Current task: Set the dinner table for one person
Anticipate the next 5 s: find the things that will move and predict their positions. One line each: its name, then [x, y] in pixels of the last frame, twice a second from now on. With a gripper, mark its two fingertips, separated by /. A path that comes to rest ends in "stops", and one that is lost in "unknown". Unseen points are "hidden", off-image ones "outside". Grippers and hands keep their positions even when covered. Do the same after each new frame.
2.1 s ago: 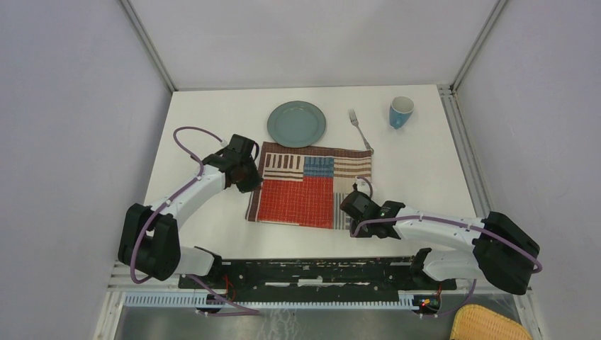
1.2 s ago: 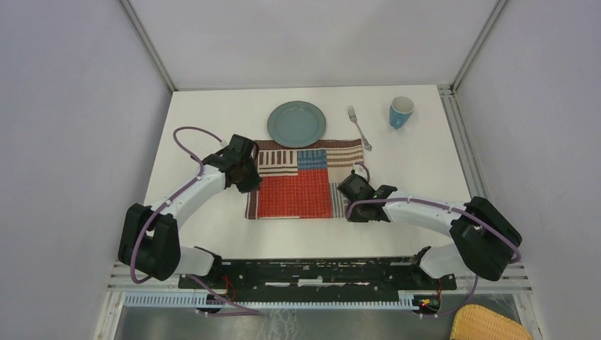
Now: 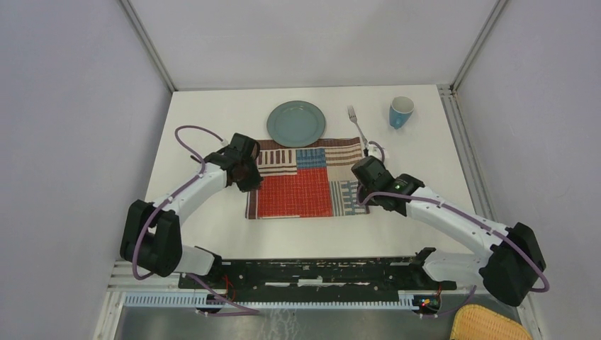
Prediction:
robot's left gripper: [260, 186]/[260, 186] [263, 189]/[263, 189] [264, 192]/[264, 192] [265, 191]/[265, 191] [265, 191]/[265, 191] [264, 191]/[264, 191] [263, 184]/[263, 184] [263, 183]/[263, 183] [262, 181]/[262, 181] [265, 149]/[265, 148] [258, 132]/[258, 132]
robot's right gripper: [361, 197]/[361, 197] [358, 201]/[358, 201] [352, 200]/[352, 200] [353, 207]/[353, 207] [352, 206]/[352, 206] [352, 205]/[352, 205] [351, 205]/[351, 205] [351, 205]/[351, 205] [351, 196]/[355, 195] [341, 149]/[353, 148] [347, 130]/[356, 132]

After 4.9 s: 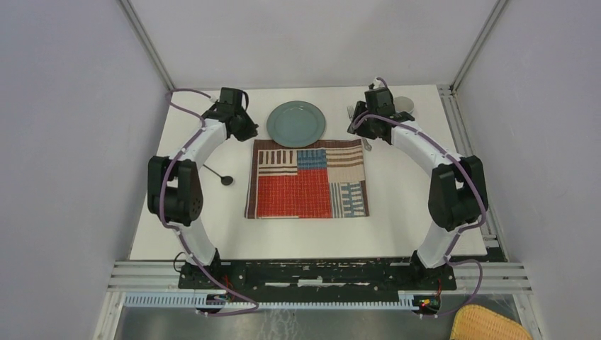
robot's left gripper: [257, 133]/[257, 133] [259, 120]/[259, 120] [261, 120]/[261, 120] [255, 117]/[255, 117] [257, 121]/[257, 121] [261, 121]/[261, 121] stops
robot's right gripper: [348, 130]/[357, 133] [331, 125]/[340, 128] [325, 126]/[332, 130] [323, 124]/[330, 127] [321, 123]/[328, 127] [318, 122]/[325, 126] [314, 121]/[320, 125] [312, 119]/[318, 124] [308, 123]/[312, 126] stops

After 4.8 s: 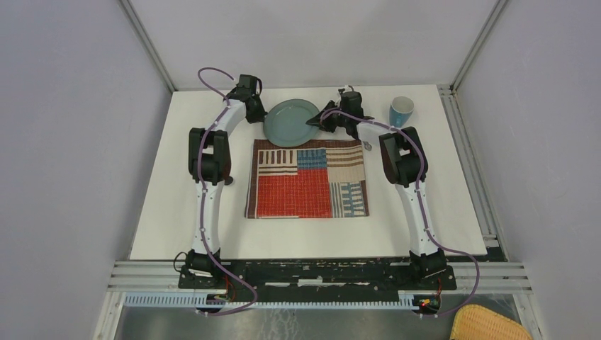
grey-green plate: [292, 122] [292, 123] [293, 120] [296, 119] [301, 123] [308, 145] [310, 158] [307, 166] [305, 175] stops
robot's left gripper: [265, 120]/[265, 120] [264, 120]/[264, 120] [265, 120]/[265, 120] [264, 120]/[264, 120] [263, 123]/[263, 123] [259, 124]/[259, 124] [255, 112]/[255, 112] stops
robot's right gripper: [307, 124]/[308, 124] [307, 125]/[307, 125] [309, 121]/[309, 121] [311, 118]/[311, 118] [319, 121]/[319, 121] [327, 145]/[327, 145] [327, 156]/[327, 156] [327, 169]/[327, 169] [323, 172]/[323, 173] stops

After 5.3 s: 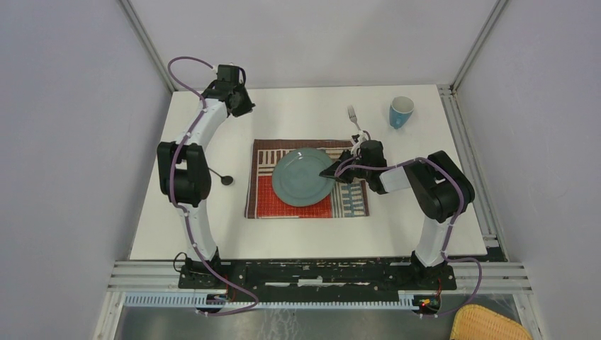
robot's left gripper: [251, 110]/[251, 110] [251, 109]/[251, 109] [251, 107]/[251, 107] [251, 109]/[251, 109] [251, 110]/[251, 110] [250, 110]/[250, 110] [245, 108]/[245, 108] [243, 118]/[243, 118] [242, 127]/[242, 127] [243, 132]/[244, 132] [243, 132]/[244, 132]
robot's right gripper: [321, 175]/[321, 175] [321, 175]/[322, 176] [322, 177]/[323, 178] [324, 177]/[328, 179] [328, 177]/[335, 180] [337, 177]/[344, 180] [337, 160]/[346, 162] [346, 158]/[355, 160] [354, 175]/[365, 176] [359, 178]/[359, 178] [359, 185]/[359, 185]

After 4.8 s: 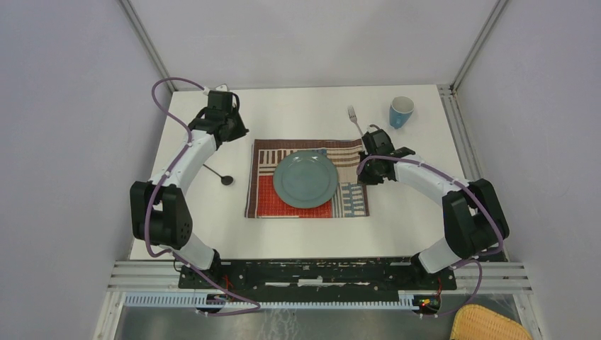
robot's left gripper: [243, 132]/[244, 132] [244, 132]/[244, 132] [244, 132]/[244, 132] [244, 132]/[244, 132] [245, 132]/[245, 132] [253, 145]/[253, 145] [262, 155]/[262, 155] [267, 162]/[267, 162] [265, 165]/[265, 165] [265, 171]/[265, 171] [265, 171]/[265, 171]
robot's right gripper: [359, 182]/[359, 182] [358, 191]/[358, 191] [358, 193]/[358, 193] [361, 198]/[361, 198] [361, 184]/[361, 184] [344, 175]/[345, 176] [342, 176]/[342, 176] [344, 172]/[344, 172] [338, 168]/[338, 168] [333, 164]/[333, 164] [347, 178]/[347, 178]

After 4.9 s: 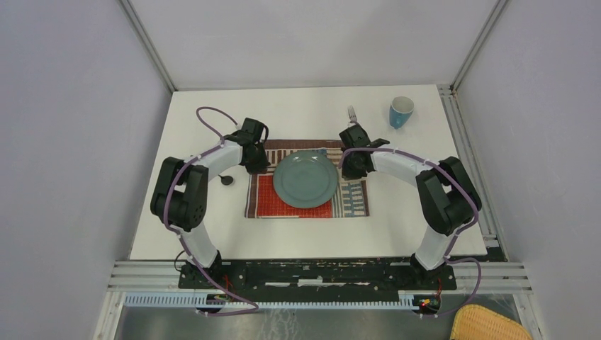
robot's left gripper: [265, 171]/[265, 171] [267, 171]/[267, 171] [274, 169]/[274, 169] [275, 170]/[275, 170] [279, 169]/[279, 169] [273, 167]/[273, 167] [264, 155]/[264, 155] [263, 151]/[263, 151] stops
robot's right gripper: [346, 177]/[346, 177] [349, 182]/[349, 182] [347, 182]/[347, 182] [347, 182]/[347, 182] [346, 182]/[346, 182] [346, 182]/[346, 182] [347, 180]/[349, 180] [348, 137]/[362, 139] [363, 132]/[365, 132] [372, 133]/[373, 133] [386, 109]/[399, 114]

